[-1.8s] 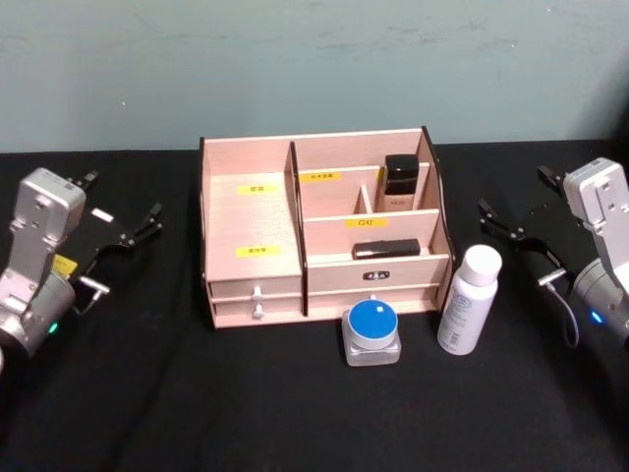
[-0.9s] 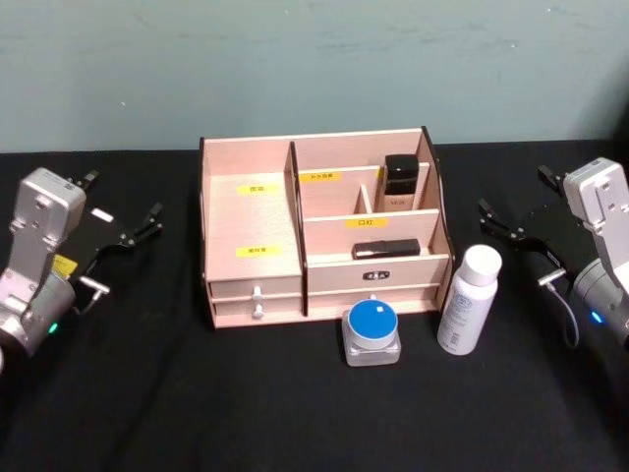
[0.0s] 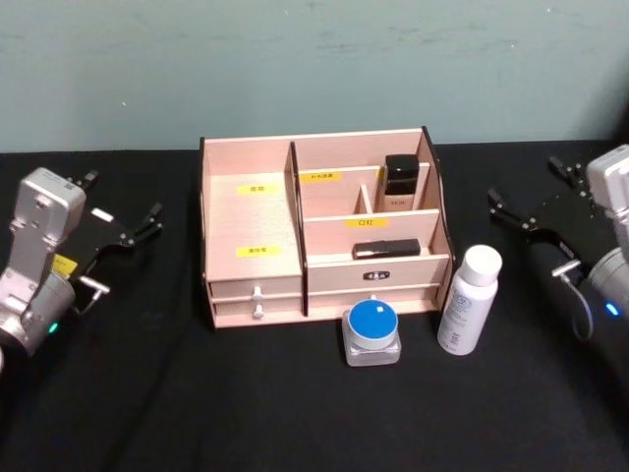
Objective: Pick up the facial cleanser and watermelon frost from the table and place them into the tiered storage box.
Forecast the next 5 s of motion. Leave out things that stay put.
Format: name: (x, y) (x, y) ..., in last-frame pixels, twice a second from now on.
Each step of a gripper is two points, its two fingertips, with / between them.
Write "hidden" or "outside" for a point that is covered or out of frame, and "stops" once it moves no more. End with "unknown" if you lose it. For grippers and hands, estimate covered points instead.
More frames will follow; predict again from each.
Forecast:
white bottle: (469, 300) (469, 300) (469, 300) (469, 300) (469, 300) (469, 300) (469, 300) (470, 299) (472, 297) (474, 296) (460, 271)
robot's right gripper: (495, 196)/(552, 164) (509, 188)/(571, 149) (507, 248)/(570, 196) (501, 315)/(558, 264) (493, 330)/(546, 285) (477, 319)/(528, 276) (461, 308)/(511, 267) (448, 302)/(496, 261) (452, 298)/(493, 265) (458, 293)/(489, 268) (456, 283)/(487, 255)

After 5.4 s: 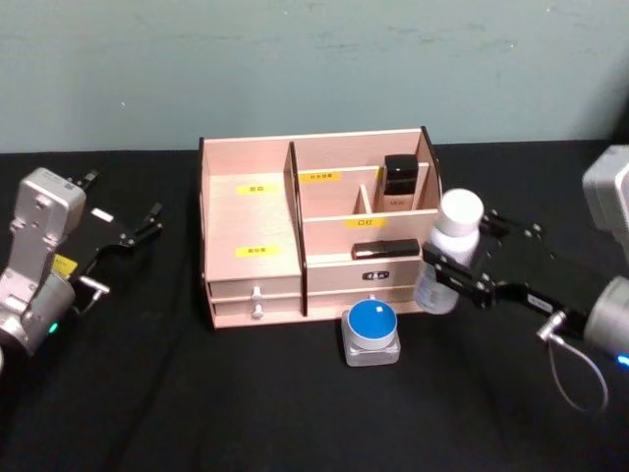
white bottle: (448, 252) (402, 194) (367, 156) (348, 148) (345, 158) (343, 167) (343, 180) stops
robot's right gripper: (431, 251)/(462, 220) (382, 186)/(414, 156) (339, 146)/(371, 119) (328, 143)/(359, 117) (322, 146)/(351, 122) (324, 161)/(353, 138) (325, 178)/(352, 155) (324, 178)/(355, 153) (323, 175)/(368, 137) (351, 206)/(402, 161) (379, 302)/(432, 254)

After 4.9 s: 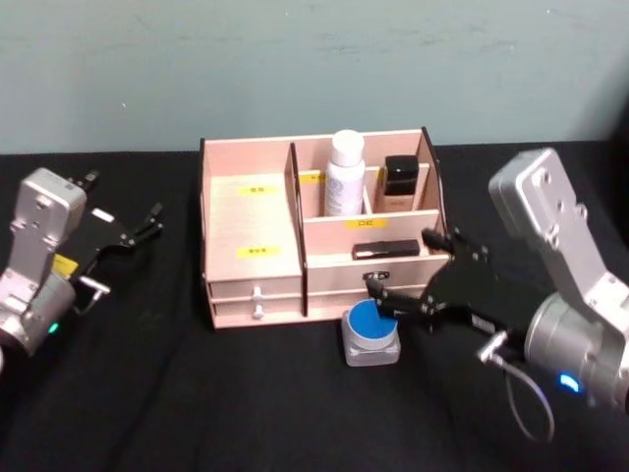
clear jar with blue lid: (371, 333) (371, 333) (371, 333) (371, 333) (371, 333) (371, 333) (369, 335) (369, 335) (369, 335) (363, 329) (355, 321)
robot's right gripper: (374, 286)/(427, 238) (386, 352)/(438, 309) (365, 356)/(416, 317) (355, 349)/(405, 311) (348, 344)/(397, 306) (345, 345)/(394, 306) (352, 338)/(388, 310) (352, 338)/(388, 310) (352, 338)/(388, 310) (350, 334)/(386, 306) (339, 325)/(376, 295)

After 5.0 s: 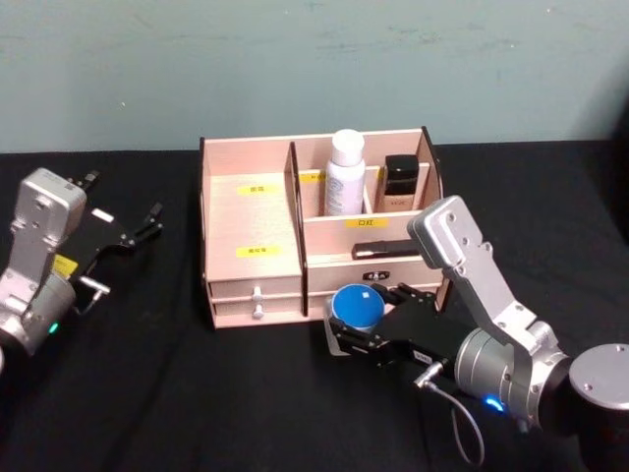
clear jar with blue lid: (355, 321) (346, 298) (315, 268) (276, 239) (260, 226) (257, 219) (252, 219) (249, 220) stops
robot's right gripper: (339, 325)/(376, 295) (333, 306)/(370, 274) (302, 273)/(339, 241) (254, 244)/(291, 212) (242, 223)/(279, 193) (239, 221)/(275, 193) (237, 223)/(277, 191) (233, 211)/(284, 170) (251, 149)/(311, 99) (382, 102)/(455, 63) (479, 134)/(552, 109)

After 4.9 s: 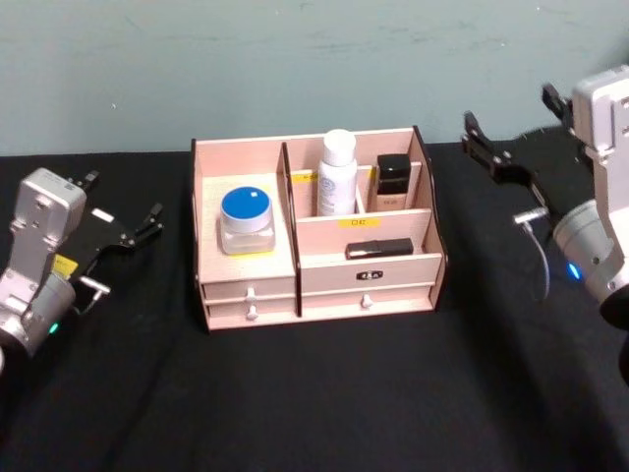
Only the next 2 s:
robot's right gripper: (471, 121)/(546, 93) (476, 167)/(544, 145) (477, 164)/(545, 141) stops

